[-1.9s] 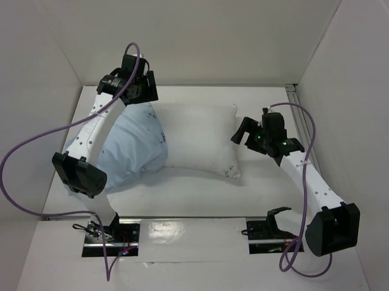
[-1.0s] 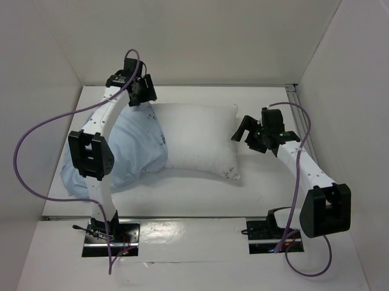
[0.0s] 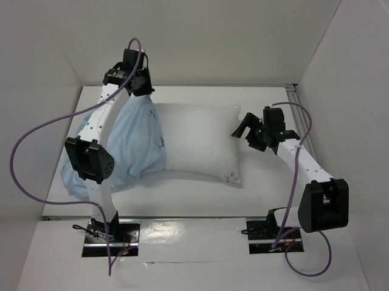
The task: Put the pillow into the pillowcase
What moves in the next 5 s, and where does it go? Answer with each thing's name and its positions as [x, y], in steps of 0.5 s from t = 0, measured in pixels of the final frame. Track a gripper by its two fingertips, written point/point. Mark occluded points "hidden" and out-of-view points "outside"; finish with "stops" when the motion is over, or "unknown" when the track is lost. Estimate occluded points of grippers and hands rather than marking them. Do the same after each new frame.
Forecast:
white pillow: [177, 140] [183, 139] [183, 139] [182, 140] [181, 141] [178, 139] [175, 138] [171, 137] [181, 149] [191, 157] [203, 160]
light blue pillowcase: [119, 148] [130, 139] [133, 136] [134, 135] [135, 135] [134, 135] [133, 135] [133, 135] [149, 159] [160, 169] [172, 169]
robot's left gripper: [152, 93]/[152, 93] [192, 106]/[192, 106] [225, 104]/[225, 104] [200, 99]/[218, 104] [159, 167]/[178, 170] [160, 161]/[171, 161] [159, 163]/[162, 163] [181, 155]/[181, 155] [232, 107]/[232, 107] [229, 119]/[229, 119] [248, 123]/[248, 123]
robot's right gripper: [233, 134]/[249, 144] [224, 127]/[224, 127] [230, 111]/[230, 111] [235, 113]/[245, 126] [242, 128]/[255, 141] [242, 131]/[255, 144] [237, 143]/[252, 152] [221, 150]/[221, 150] [230, 93]/[230, 93] [233, 143]/[233, 143] [255, 148]/[255, 148]

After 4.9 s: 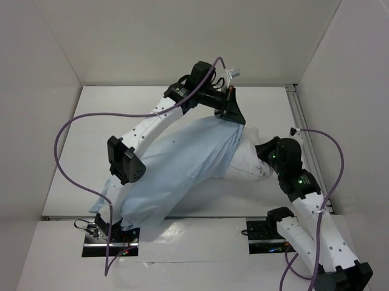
white pillow: [202, 160] [205, 161] [193, 162] [191, 154] [190, 146] [187, 138] [178, 135] [176, 134] [177, 134] [182, 138] [179, 135]
light blue pillowcase: [171, 169] [177, 170] [162, 172] [163, 159] [164, 146] [165, 134] [154, 132] [151, 131] stops
robot's left gripper: [245, 122]/[245, 122] [252, 129]/[252, 129] [232, 131]/[243, 132] [116, 146]/[135, 136] [138, 164]/[138, 164] [137, 108]/[150, 103] [175, 151]/[194, 155] [188, 157]/[204, 161] [189, 153]/[189, 153] [195, 150]/[196, 150] [218, 137]/[218, 137]
robot's right gripper: [253, 148]/[253, 148] [256, 150]/[256, 150] [242, 149]/[242, 149] [245, 153]/[245, 153] [245, 151]/[245, 151] [239, 152]/[239, 152] [232, 144]/[232, 144] [233, 145]/[233, 145] [234, 145]/[234, 145] [226, 152]/[243, 156] [220, 144]/[220, 144]

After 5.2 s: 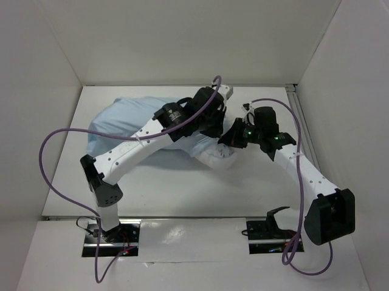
white pillow: [174, 131] [179, 141] [182, 154] [182, 147] [189, 142] [186, 140] [188, 111] [179, 135] [177, 147] [172, 150] [172, 149]
light blue pillowcase: [151, 127] [147, 137] [141, 139] [142, 124] [143, 122] [143, 122] [156, 114] [150, 135] [149, 148] [146, 149] [146, 147]
robot's left gripper: [223, 132]/[223, 132] [199, 125]/[200, 125] [210, 114]/[214, 114] [186, 80]/[202, 85] [168, 134]/[185, 139] [175, 132]/[175, 132] [228, 102]/[228, 102] [231, 149]/[233, 149] [210, 114]/[222, 116] [201, 118]/[213, 119] [208, 114]/[208, 114]
robot's right gripper: [218, 141]/[218, 141] [229, 142]/[229, 142] [221, 151]/[221, 151] [243, 124]/[251, 137] [247, 121]/[261, 131] [221, 158]/[228, 160] [222, 105]/[222, 105] [223, 149]/[223, 149] [222, 154]/[223, 154] [220, 157]/[237, 160] [227, 145]/[241, 153]

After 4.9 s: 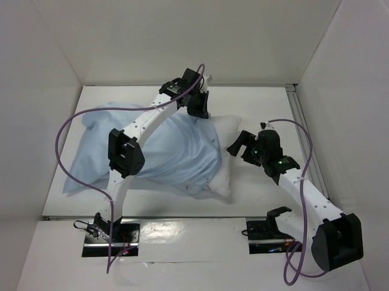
white pillow: [172, 150] [171, 146] [178, 133] [191, 118] [193, 119] [193, 119] [192, 118] [184, 115] [176, 112] [156, 117] [149, 130]
light blue pillowcase: [146, 149] [145, 141] [157, 125] [177, 108] [177, 109] [177, 109] [176, 109] [170, 111] [165, 112] [149, 116] [142, 128]
robot's left gripper: [208, 118]/[208, 118] [214, 116]/[214, 116] [239, 118]/[239, 118] [211, 120]/[224, 122] [168, 165]/[184, 171] [174, 165]/[188, 171] [181, 162]/[181, 162] [190, 162]/[190, 162] [219, 142]/[219, 142] [211, 147]/[211, 147] [169, 151]/[169, 151]
robot's right gripper: [229, 149]/[245, 156] [216, 148]/[216, 148] [214, 147]/[214, 147] [226, 142]/[229, 145] [244, 141]/[256, 151] [241, 145]/[254, 154] [235, 154]/[243, 158] [213, 162]/[213, 162] [209, 110]/[209, 110] [197, 137]/[200, 138] [230, 148]/[236, 150]

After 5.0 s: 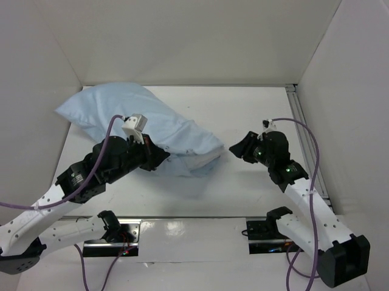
white pillow: [149, 130] [149, 130] [149, 130] [150, 125] [188, 96] [202, 95] [208, 103] [198, 109] [186, 111] [183, 104] [166, 99]
light blue pillowcase: [142, 128] [142, 128] [142, 127] [144, 123] [185, 96] [201, 96] [207, 104] [196, 109] [185, 110] [182, 101] [163, 95]
robot's left gripper: [169, 151]/[169, 151] [167, 148]/[167, 148] [167, 146]/[167, 146] [164, 142]/[164, 142] [138, 52]/[138, 52] [131, 40]/[131, 40] [178, 49]/[178, 49] [128, 38]/[128, 38] [174, 49]/[174, 49] [127, 28]/[127, 28] [82, 5]/[82, 5]
robot's right gripper: [230, 148]/[236, 150] [221, 170]/[229, 175] [214, 162]/[220, 166] [216, 150]/[216, 150] [262, 32]/[262, 32] outside [262, 6]/[262, 6] outside [237, 3]/[237, 3] [226, 1]/[226, 1] outside

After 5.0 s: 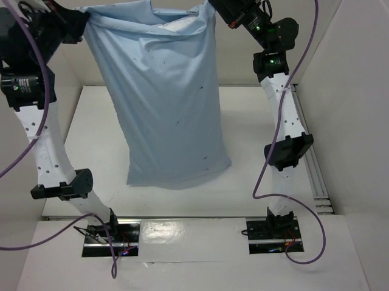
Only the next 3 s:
white pillow: [167, 100] [145, 87] [171, 122] [193, 152] [194, 158] [194, 158] [193, 140]
light blue pillowcase: [165, 96] [145, 84] [173, 121] [194, 151] [195, 157] [195, 158] [193, 140]
robot's left gripper: [87, 11]/[87, 11] outside [127, 44]/[130, 55] [147, 78]/[151, 85] [155, 154]/[167, 153] [159, 153]/[171, 149] [158, 121]/[171, 117]
robot's right gripper: outside outside [251, 69]/[251, 69] [235, 97]/[242, 102] [267, 82]/[284, 95] [233, 138]/[251, 145] [230, 110]/[248, 118]

